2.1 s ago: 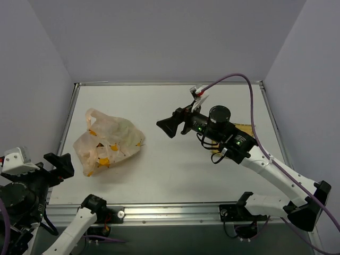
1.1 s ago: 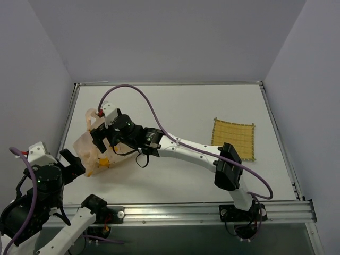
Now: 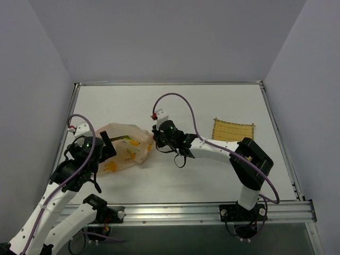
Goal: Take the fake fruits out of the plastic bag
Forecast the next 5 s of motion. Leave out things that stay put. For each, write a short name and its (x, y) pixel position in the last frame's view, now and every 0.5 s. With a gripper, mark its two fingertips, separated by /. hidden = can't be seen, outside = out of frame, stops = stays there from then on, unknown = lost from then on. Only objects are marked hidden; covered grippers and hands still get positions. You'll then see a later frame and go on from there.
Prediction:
translucent plastic bag with banana print: (122, 148) (127, 142) (128, 145) (127, 144) (127, 141) (127, 141) (127, 140) (126, 138) stops
smooth yellow-green round fruit: (126, 140) (123, 132) (133, 141) (136, 142) (132, 138) stops
red berry cluster with leaves: hidden hidden (109, 144) (112, 145) (116, 145) (115, 143) (116, 143) stops
robot's left gripper: (91, 154)/(110, 146) (97, 145)/(114, 136) (109, 149)/(109, 149) (117, 164)/(117, 164) (119, 164)/(119, 164) (120, 161)/(120, 161) (122, 165)/(122, 165) stops
robot's right gripper: (153, 138)/(153, 138) (155, 126)/(155, 126) (164, 131)/(164, 131) (161, 120)/(161, 120) (168, 129)/(181, 125) (137, 139)/(137, 139) (127, 121)/(127, 121) (138, 125)/(144, 122) (128, 136)/(129, 136) (119, 134)/(123, 129) (125, 135)/(130, 130)

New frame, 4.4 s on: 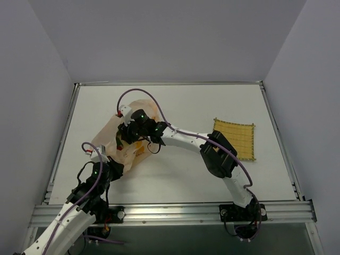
smooth yellow-green round fruit: (131, 137) (131, 137) (131, 138) (131, 136) (132, 135) (130, 135) (129, 134) (136, 123) (154, 118) hidden (225, 134)
robot's left gripper: (123, 165)/(123, 165) (123, 166)/(123, 166) (122, 166)/(122, 166) (121, 166)/(121, 166) (121, 167)/(121, 167) (121, 167)/(121, 167) (121, 167)/(121, 167) (120, 165)/(120, 165) (120, 158)/(120, 158) stops
robot's right gripper: (122, 138)/(125, 134) (126, 134)/(131, 129) (119, 138)/(125, 130) (120, 141)/(124, 134) (127, 140)/(134, 130) (127, 146)/(135, 134) (126, 141)/(133, 134) (125, 129)/(133, 121) (183, 108)/(193, 105) (221, 124)/(230, 129) (221, 128)/(230, 134)

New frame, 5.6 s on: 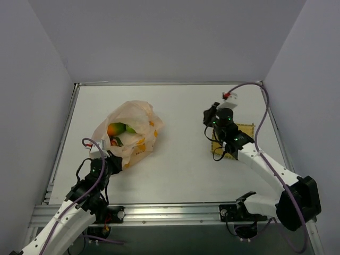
translucent plastic bag with banana print: (128, 133) (127, 135) (127, 134) (126, 134) (127, 134) (129, 135) (130, 135) (130, 134) (133, 136) (138, 142) (139, 142)
bumpy green custard apple: (132, 127) (132, 127) hidden hidden hidden hidden (127, 133) (126, 130) (135, 132) (145, 141) (147, 143)
orange and green mango: (117, 129) (118, 129) (118, 129) (119, 129) (121, 128) (124, 129) (124, 129) hidden (129, 131) (135, 132) (138, 133)
red berry cluster with leaves: (116, 142) (116, 142) (117, 142) (117, 142) (118, 141) (120, 142) (120, 142) (122, 143) (124, 142) (127, 143) (130, 143)
robot's left gripper: (121, 157)/(121, 157) (121, 162)/(121, 162) (121, 162)/(121, 162) (121, 162)/(121, 162) (122, 162)/(122, 162) (122, 161)/(122, 161) (122, 161)/(122, 161) (124, 161)/(124, 161) (124, 160)/(124, 160) (127, 163)/(127, 163) (127, 162)/(127, 162)
robot's right gripper: (204, 113)/(204, 113) (125, 134)/(125, 134) (126, 133)/(135, 132) (124, 124)/(139, 124) (126, 121)/(137, 122) (128, 130)/(139, 128) (126, 145)/(135, 141) (118, 132)/(126, 128) (138, 140)/(147, 136) (144, 137)/(157, 131) (141, 142)/(148, 139)

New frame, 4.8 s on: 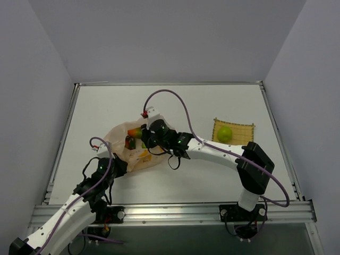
translucent plastic bag with banana print: (138, 143) (141, 140) (141, 141) (142, 139) (141, 138) (140, 136) stops
bumpy green custard apple: (147, 142) (148, 143) (149, 142) (147, 141) (140, 136) (151, 125) (219, 112) (245, 137) (241, 133) (239, 130) (237, 128)
robot's right gripper: (142, 139)/(143, 139) (144, 142)/(153, 136) (142, 146)/(152, 138) (142, 141)/(147, 138) (134, 132)/(139, 128) (143, 120)/(149, 116) (228, 107)/(234, 110) (248, 131)/(253, 136) (243, 126)/(247, 132) (241, 122)/(247, 130) (233, 112)/(241, 119)

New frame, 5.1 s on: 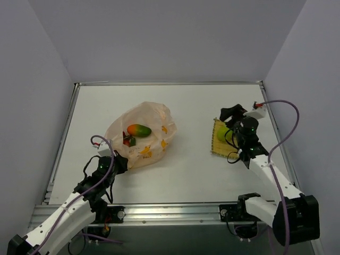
orange and green mango: (139, 131) (139, 131) (139, 131) (139, 131) hidden (138, 130) (137, 130) (136, 129) (133, 120) (140, 124) (234, 122)
robot's left gripper: (127, 159)/(127, 159) (128, 163)/(128, 163) (128, 162)/(128, 162) (128, 158)/(128, 158) (127, 157)/(127, 157) (127, 158)/(127, 158) (127, 158)/(127, 158) (127, 157)/(127, 157) (125, 153)/(125, 153) (124, 148)/(124, 148) (126, 148)/(126, 148)
robot's right gripper: (222, 110)/(230, 115) (137, 124)/(138, 124) (139, 132)/(141, 131) (136, 131)/(137, 130) (129, 136)/(129, 135) (136, 131)/(140, 125) (130, 136)/(137, 126) (131, 133)/(136, 126) (130, 126)/(137, 120) (136, 130)/(144, 123) (234, 126)/(243, 132)

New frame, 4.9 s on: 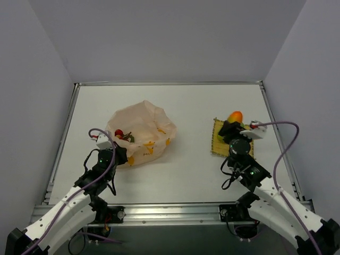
translucent plastic bag with banana print: (141, 134) (141, 134) (141, 134) (141, 134) (141, 134) (141, 134) (135, 137) (132, 141) (130, 142) (127, 140) (114, 134)
orange and green mango: (234, 122) hidden (250, 137) (248, 135) stops
red berry cluster with leaves: (124, 137) (124, 137) (124, 137) (124, 137) (124, 137) (124, 137) (123, 139) (125, 144) (124, 143) (120, 141) (106, 139)
robot's left gripper: (125, 148)/(125, 148) (126, 148)/(126, 148) (126, 148)/(126, 148) (127, 148)/(127, 148) (127, 147)/(127, 147) (126, 151)/(126, 151) (121, 161)/(121, 161) (121, 170)/(121, 170) (121, 170)/(121, 170) (122, 169)/(122, 169) (122, 159)/(122, 159)
robot's right gripper: (225, 122)/(234, 127) (242, 136)/(249, 143) (249, 133)/(255, 140) (245, 129)/(251, 136) (245, 129)/(254, 140) (231, 116)/(241, 122) (134, 134)/(136, 133) (121, 147)/(128, 142) (114, 150)/(125, 140) (109, 146)/(117, 140) (116, 137)/(116, 137)

